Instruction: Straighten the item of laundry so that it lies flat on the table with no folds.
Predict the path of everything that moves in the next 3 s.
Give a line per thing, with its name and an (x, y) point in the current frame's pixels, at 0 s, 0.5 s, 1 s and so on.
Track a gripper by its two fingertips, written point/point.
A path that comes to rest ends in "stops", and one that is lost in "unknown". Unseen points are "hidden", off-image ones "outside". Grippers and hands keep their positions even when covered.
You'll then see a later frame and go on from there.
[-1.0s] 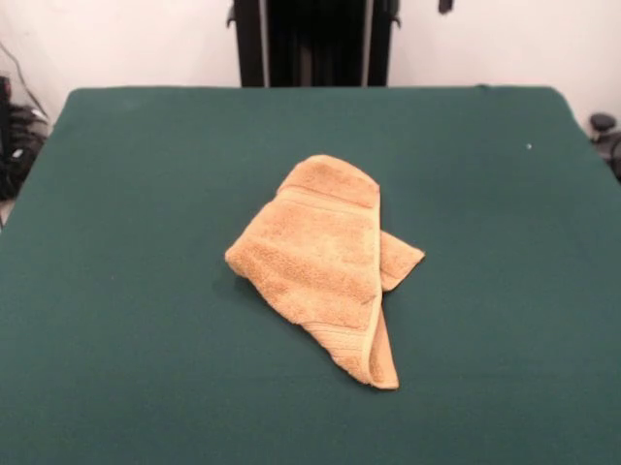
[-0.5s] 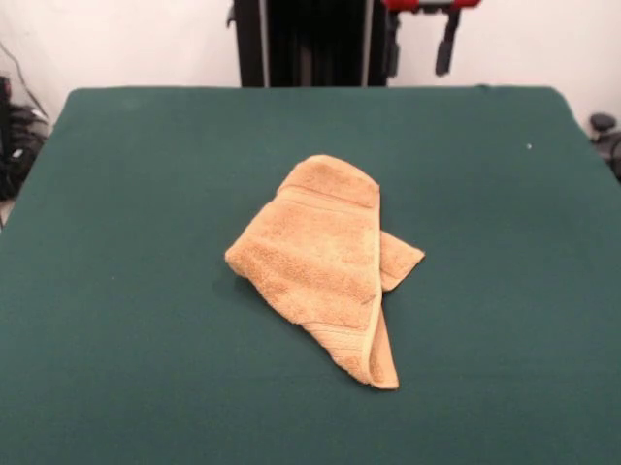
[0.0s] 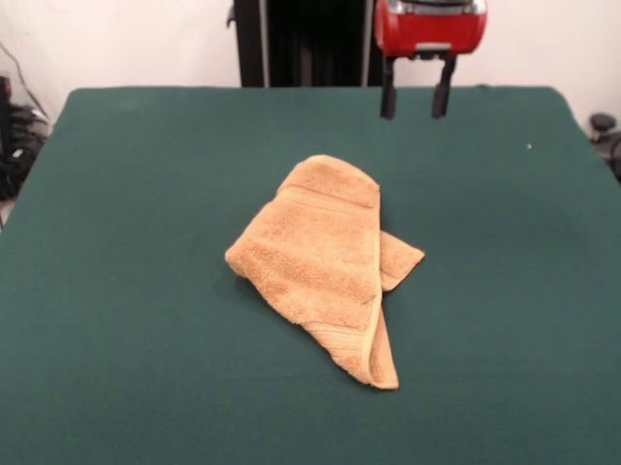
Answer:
gripper: (434, 115)/(396, 116) (428, 138)/(392, 139) (415, 183)/(380, 183) (411, 206)/(379, 208) (396, 207)/(365, 208) (380, 199)/(350, 200) (373, 206)/(342, 207)

